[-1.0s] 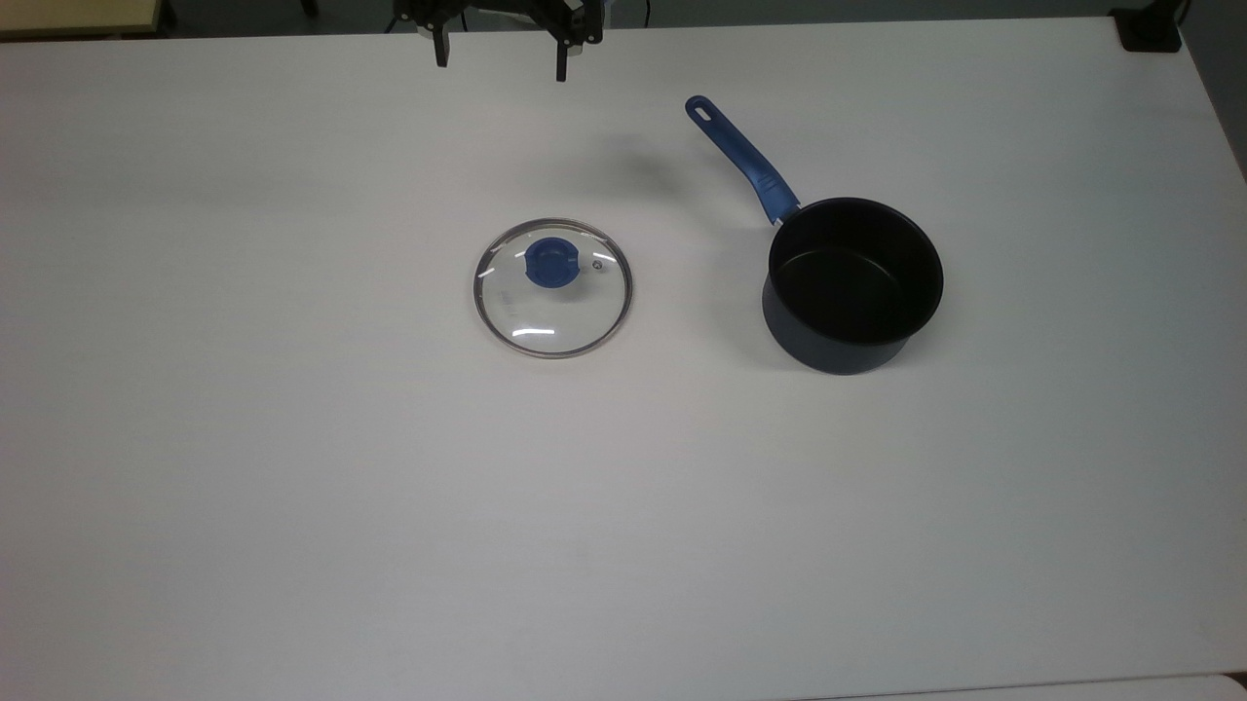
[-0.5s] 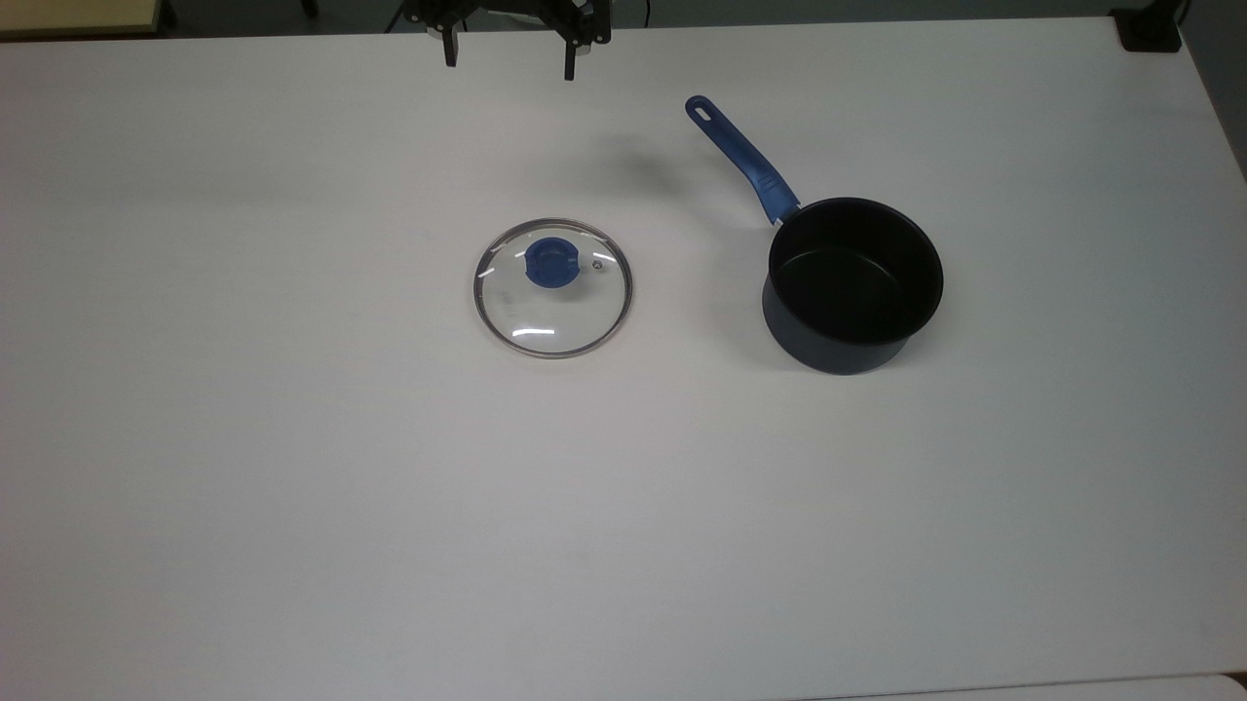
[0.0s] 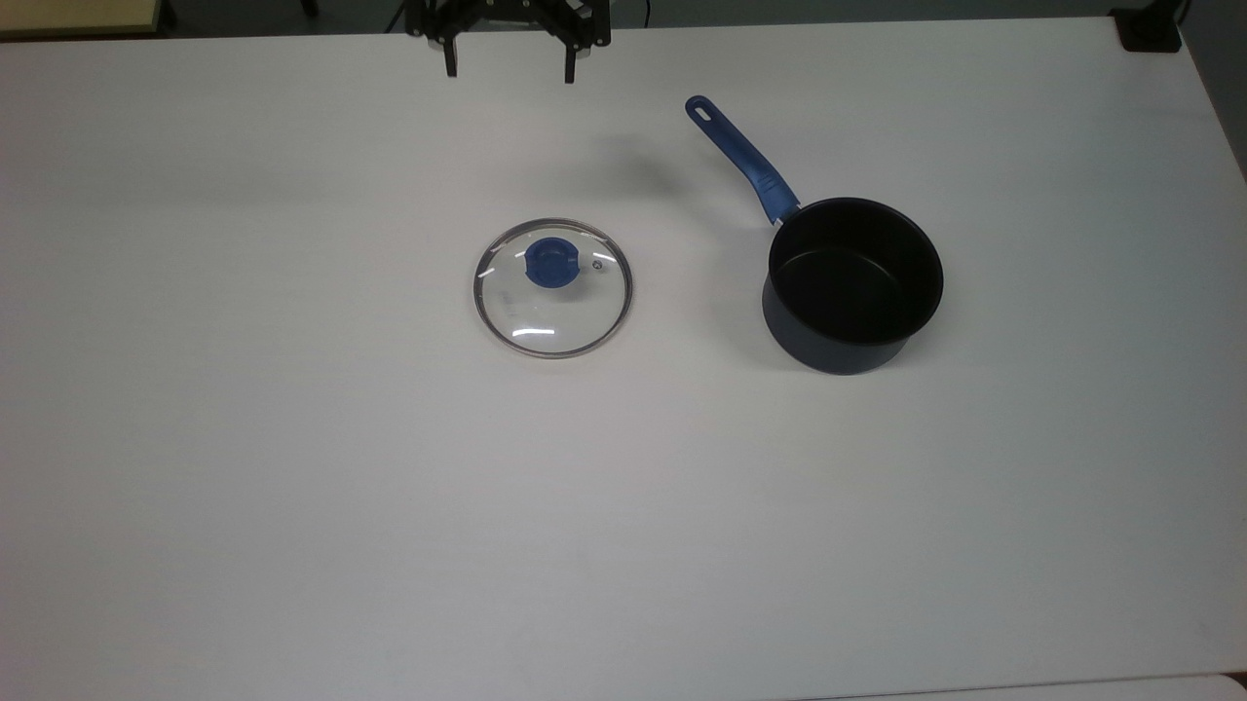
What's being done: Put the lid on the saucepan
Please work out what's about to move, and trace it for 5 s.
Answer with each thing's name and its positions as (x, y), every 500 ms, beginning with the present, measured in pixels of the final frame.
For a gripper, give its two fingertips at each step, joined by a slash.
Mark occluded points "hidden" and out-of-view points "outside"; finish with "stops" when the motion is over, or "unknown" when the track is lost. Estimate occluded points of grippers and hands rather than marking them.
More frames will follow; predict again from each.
glass lid with blue knob: (553, 286) (553, 286) (553, 286) (553, 286) (553, 286) (555, 285) (553, 267) (703, 249) (847, 239) (865, 256) (858, 269)
robot gripper: (452, 74)/(569, 82) (471, 174)/(574, 171) (503, 250)/(592, 241) (518, 272)/(592, 265) (518, 282)/(594, 270) (525, 282)/(587, 272) (522, 264)/(586, 256) (668, 239)/(738, 235) (820, 226)/(887, 218) (844, 242)/(908, 237) (833, 250)/(911, 245)

